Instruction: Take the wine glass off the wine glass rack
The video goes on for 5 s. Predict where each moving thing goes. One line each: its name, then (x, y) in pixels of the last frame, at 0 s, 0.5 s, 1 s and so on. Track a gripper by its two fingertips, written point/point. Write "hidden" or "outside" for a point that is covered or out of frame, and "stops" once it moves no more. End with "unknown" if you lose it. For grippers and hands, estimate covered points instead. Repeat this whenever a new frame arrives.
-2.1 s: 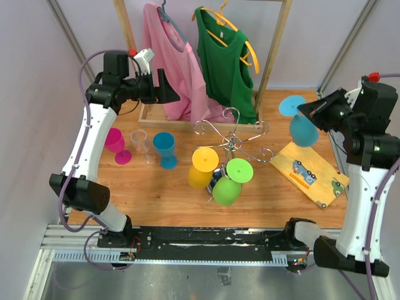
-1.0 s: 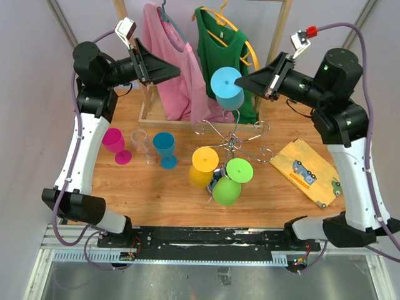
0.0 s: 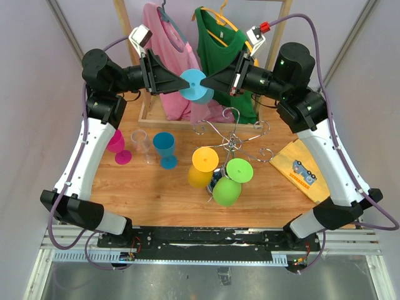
light blue wine glass: (196, 86) (196, 87) (189, 84) (185, 90) (189, 93) (189, 93) (190, 93) (194, 89) (199, 84) (197, 76) (187, 68)
robot's left gripper: (191, 85)/(189, 83) (190, 84)/(190, 84) (186, 86)/(186, 86) (183, 93)/(183, 93) (186, 91)/(186, 91) (186, 91)/(186, 91) (187, 92)/(187, 92) (187, 92)/(187, 92) (162, 81)/(162, 81) (163, 74)/(157, 73) (168, 71)/(159, 70)
robot's right gripper: (202, 81)/(202, 81) (201, 83)/(202, 83) (209, 85)/(219, 85) (213, 86)/(223, 86) (203, 91)/(209, 91) (202, 90)/(207, 90) (197, 92)/(202, 92) (192, 93)/(193, 93) (203, 85)/(203, 85) (216, 77)/(216, 77) (207, 69)/(206, 69)

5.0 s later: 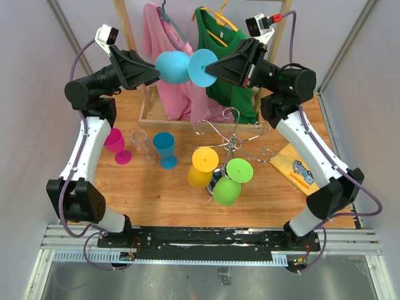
light blue wine glass: (186, 67) (177, 66) (168, 66) (146, 53) (114, 76) (95, 120) (82, 140) (95, 156) (103, 170) stops
robot's left gripper: (168, 71)/(159, 70) (165, 68)/(158, 69) (154, 68)/(154, 68) (151, 62)/(151, 62) (115, 90)/(115, 90) (97, 122)/(97, 122) (84, 134)/(85, 134) (100, 154)/(101, 153) (110, 166)/(111, 166) (111, 172)/(111, 172) (99, 164)/(116, 167)
robot's right gripper: (206, 67)/(206, 67) (206, 64)/(206, 64) (215, 63)/(199, 65) (227, 85)/(211, 81) (239, 110)/(242, 99) (236, 106)/(245, 102) (239, 107)/(249, 104) (241, 105)/(251, 103) stops

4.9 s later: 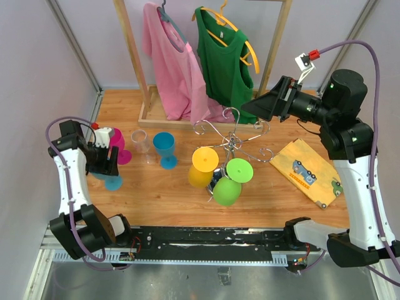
robot's left gripper: (103, 171)/(118, 173) (78, 111)/(101, 113) (147, 95)/(158, 94) (175, 140)/(182, 138) (176, 146)/(183, 145) (175, 157)/(180, 154) (179, 160)/(183, 158) (189, 161)/(194, 158) (194, 161)/(198, 158) (196, 162)/(199, 160) (198, 165)/(200, 163)
robot's right gripper: (243, 106)/(253, 105) (246, 103)/(257, 104) (300, 99)/(311, 114) (295, 119)/(308, 133) (291, 128)/(303, 144) (289, 131)/(301, 147) (286, 139)/(298, 155) (286, 141)/(297, 157) (285, 145)/(296, 161) (284, 147)/(296, 163) (283, 150)/(295, 165)

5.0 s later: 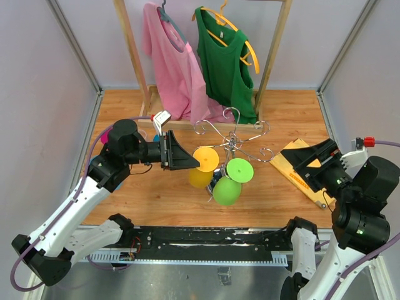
yellow wine glass: (202, 167) (201, 170) (206, 160) (205, 159) (203, 159) (200, 158) (196, 156) (199, 157) (204, 159) (210, 162) (209, 164)
robot's left gripper: (198, 165)/(200, 163) (198, 165)/(199, 164) (197, 167)/(197, 167) (196, 163)/(196, 163) (196, 161)/(196, 161) (191, 159)/(191, 159) (188, 158)/(188, 158) (192, 154)/(192, 154) (194, 156)/(194, 156) (200, 162)/(200, 162) (201, 165)/(201, 165)
robot's right gripper: (284, 149)/(295, 165) (283, 151)/(294, 167) (282, 155)/(293, 170) stops

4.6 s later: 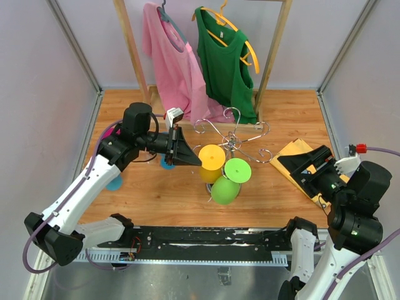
yellow wine glass: (211, 163) (208, 165) (204, 167) (193, 163) (183, 158) (178, 148) (167, 124) (166, 99) (166, 92) (169, 93) (172, 94)
robot's left gripper: (202, 163)/(202, 163) (200, 166)/(200, 165) (194, 169)/(194, 169) (183, 168)/(183, 168) (174, 164)/(174, 164) (170, 154)/(170, 154) (162, 129)/(162, 129) (158, 107)/(158, 107) (159, 100)/(159, 100) (160, 101)/(160, 101) (160, 104)/(160, 103)
robot's right gripper: (280, 156)/(291, 172) (280, 156)/(291, 172) (280, 157)/(291, 173) (280, 157)/(291, 173) (285, 144)/(296, 161) (289, 130)/(300, 146) (273, 87)/(284, 101) (214, 79)/(227, 87) (187, 90)/(200, 95) (168, 87)/(180, 91) (172, 91)/(173, 91)

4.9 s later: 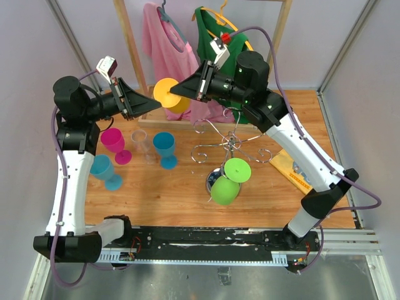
yellow wine glass: (171, 96) (175, 86) (158, 73) (150, 66) (151, 63) (151, 65) (144, 75) (143, 64) (139, 82) (135, 102) (131, 122)
robot's left gripper: (160, 103)/(160, 103) (133, 91)/(130, 83) (139, 79)/(132, 71) (136, 74)/(127, 68) (133, 71)/(122, 69) (130, 73)/(121, 75) (129, 76)/(128, 76) (128, 69)/(128, 69) (124, 42)/(124, 42) (114, 66)/(114, 66) (126, 116)/(127, 116)
robot's right gripper: (172, 90)/(172, 90) (187, 82)/(187, 82) (172, 65)/(172, 66) (172, 57)/(172, 58) (183, 58)/(183, 58) (190, 61)/(189, 61) (191, 63)/(187, 63) (200, 75)/(175, 74) (227, 102)/(217, 89) (272, 114)/(293, 116) (281, 122)/(310, 130)

